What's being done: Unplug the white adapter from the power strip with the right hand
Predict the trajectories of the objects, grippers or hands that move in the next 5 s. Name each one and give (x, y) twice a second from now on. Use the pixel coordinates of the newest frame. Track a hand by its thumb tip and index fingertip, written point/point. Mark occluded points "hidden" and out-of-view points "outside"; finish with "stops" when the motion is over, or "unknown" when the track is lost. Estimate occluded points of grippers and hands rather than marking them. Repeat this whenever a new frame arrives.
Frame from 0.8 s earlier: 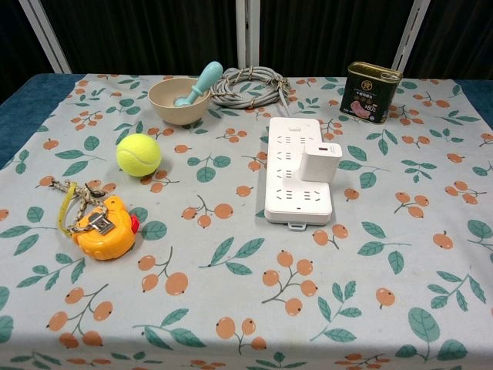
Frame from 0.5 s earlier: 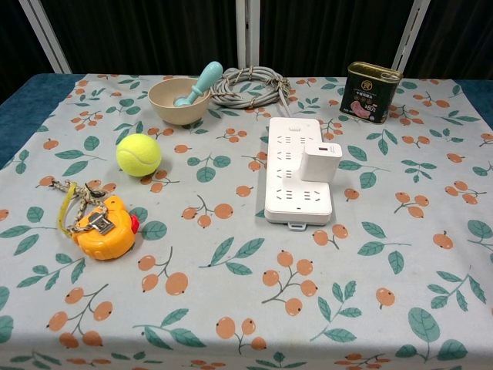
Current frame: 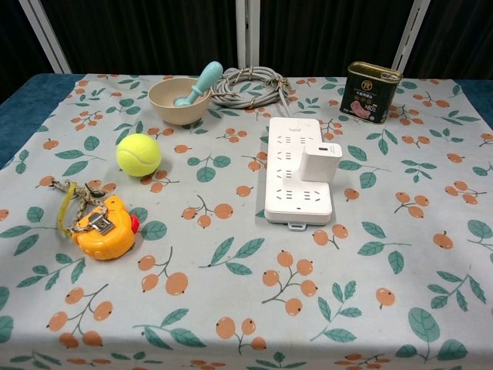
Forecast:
white adapter: (320, 162) (320, 162) (320, 162) (320, 162) (320, 162) (320, 161) (325, 161) (335, 155) (365, 144) (391, 144) (384, 150)
left robot hand: outside outside (228, 248)/(290, 195) (242, 257)/(299, 207) (248, 258)/(305, 208) (250, 256)/(305, 206) (249, 254)/(304, 204) (247, 251)/(302, 202) (230, 225)/(283, 170) (168, 169)/(211, 104) (84, 122)/(114, 52)
right robot hand: outside outside (346, 159)/(318, 119) (325, 176)/(300, 143) (319, 176)/(297, 153) (315, 172)/(301, 156) (323, 168)/(307, 152) (337, 158)/(321, 140) (369, 145)/(353, 128) (398, 141)/(378, 115) (398, 140)/(371, 91)

